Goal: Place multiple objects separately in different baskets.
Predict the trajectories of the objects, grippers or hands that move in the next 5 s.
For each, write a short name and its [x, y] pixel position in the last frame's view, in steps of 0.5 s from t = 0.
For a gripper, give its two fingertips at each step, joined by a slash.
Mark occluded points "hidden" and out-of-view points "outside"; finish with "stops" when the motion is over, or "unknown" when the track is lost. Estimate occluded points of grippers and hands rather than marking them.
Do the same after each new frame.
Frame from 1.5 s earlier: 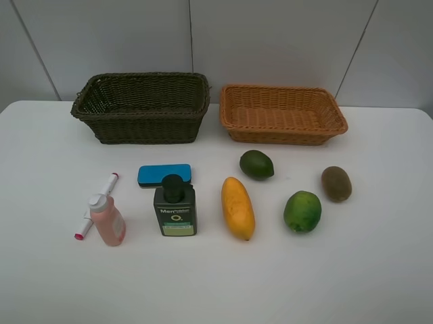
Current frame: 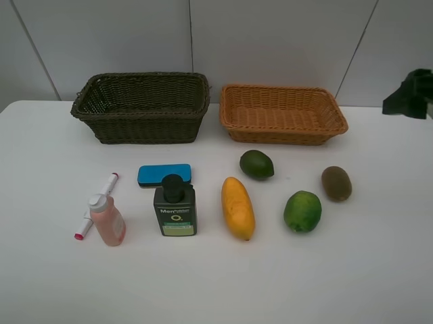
brown kiwi: [336, 184] [336, 184] [336, 184] [336, 184] [336, 184] [336, 184] [336, 184] [336, 184] [342, 176] [344, 115] [329, 74]
black robot gripper: [384, 113]/[426, 118] [343, 155]/[390, 159] [335, 166]/[380, 172] [322, 173]/[365, 177] [314, 181]/[356, 183] [311, 191]/[354, 193] [312, 191]/[352, 192] [317, 191]/[350, 191] [323, 182]/[356, 182] [324, 119]/[358, 121] [312, 78]/[342, 79]

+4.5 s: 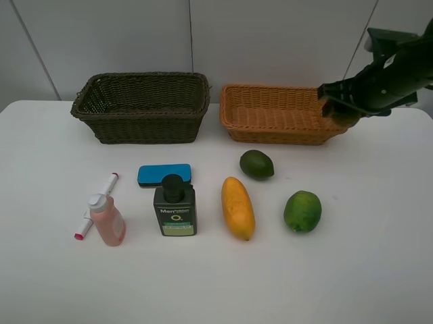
brown kiwi: [344, 113] [329, 75] [313, 91] [306, 104] [299, 103] [286, 102] [269, 109] [272, 108] stops
black robot gripper: [324, 116]/[358, 118] [311, 79]/[342, 80] [298, 95]/[325, 97] [293, 110]/[321, 110] [288, 109]/[323, 107] [288, 100]/[323, 103] [290, 99]/[329, 98] [285, 154]/[329, 151] [281, 192]/[328, 189] [280, 206]/[325, 204] [278, 220]/[322, 218]

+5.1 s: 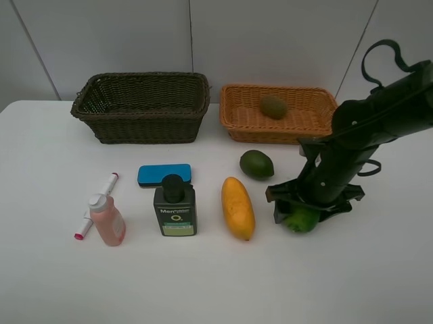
bright green round fruit: [302, 211] [305, 209] [308, 207] [318, 167] [319, 124] [317, 98] [309, 104] [301, 114] [296, 114] [301, 116] [301, 116]
black robot gripper: [277, 222]/[321, 221] [281, 219]/[324, 217] [284, 216]/[327, 213] [293, 178]/[336, 172] [299, 134]/[336, 128] [300, 108]/[331, 102] [293, 112]/[323, 106] [286, 111]/[318, 107] [286, 113]/[318, 109] [269, 111]/[304, 103] [242, 119]/[276, 106]

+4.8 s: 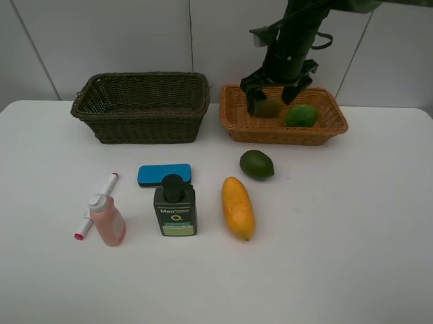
dark green avocado: [256, 165] [256, 165] [256, 165] [256, 165] [256, 165] [256, 165] [256, 165] [256, 165] [258, 164] [260, 163] [277, 136]
black robot gripper: [251, 114]/[287, 104] [227, 126]/[261, 108] [233, 161]/[263, 141] [237, 168]/[266, 147] [240, 172]/[267, 150] [242, 170]/[270, 149] [242, 174]/[269, 152] [242, 177]/[268, 157] [244, 174]/[268, 156] [247, 171]/[267, 155] [263, 144]/[285, 128]

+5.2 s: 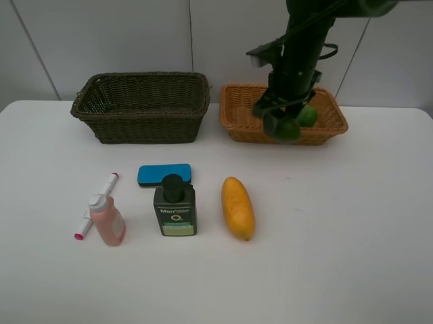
dark green avocado: [283, 127] [279, 121] [275, 115] [271, 109] [264, 111] [258, 113] [252, 115] stops
black robot gripper: [269, 134]/[291, 118] [266, 126]/[288, 111] [263, 118]/[286, 104] [261, 110]/[283, 97] [269, 116]/[298, 106] [278, 123]/[314, 116] [280, 137]/[323, 131] [246, 190]/[295, 176] [218, 221]/[268, 205] [213, 217]/[259, 203] [223, 220]/[264, 209]

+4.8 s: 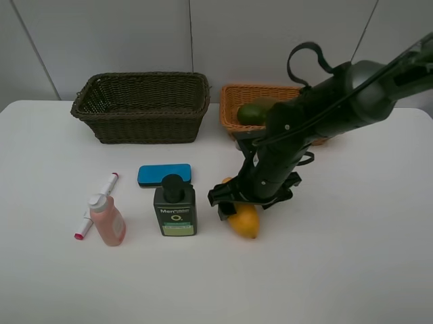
yellow mango: [239, 208] [240, 208] [245, 207] [251, 200] [265, 177] [291, 125] [304, 93] [297, 90] [289, 90] [284, 99] [283, 101]
black robot gripper: [223, 219]/[265, 209] [223, 221]/[264, 210] [228, 221]/[264, 208] [234, 215]/[269, 202] [247, 192]/[283, 178] [274, 142]/[307, 126] [288, 110]/[317, 94] [282, 106]/[308, 90] [276, 103]/[300, 88] [275, 108]/[300, 91] [279, 109]/[304, 90]

